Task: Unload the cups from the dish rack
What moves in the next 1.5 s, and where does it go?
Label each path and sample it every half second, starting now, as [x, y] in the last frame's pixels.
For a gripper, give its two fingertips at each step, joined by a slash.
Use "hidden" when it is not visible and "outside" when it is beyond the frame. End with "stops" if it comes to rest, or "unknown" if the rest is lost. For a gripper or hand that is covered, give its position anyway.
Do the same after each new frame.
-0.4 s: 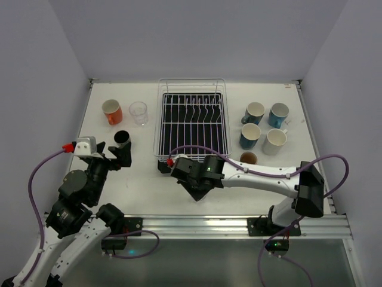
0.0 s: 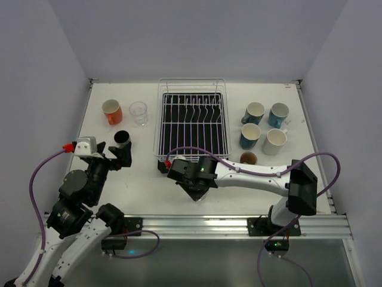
robot's left gripper: [106, 142]/[130, 142] [107, 142]/[130, 142] [109, 141]/[132, 142] [93, 122]/[118, 124]
robot's right gripper: [196, 196]/[197, 195] [194, 197]/[198, 193] [184, 179]/[203, 164] [248, 142]/[266, 134]

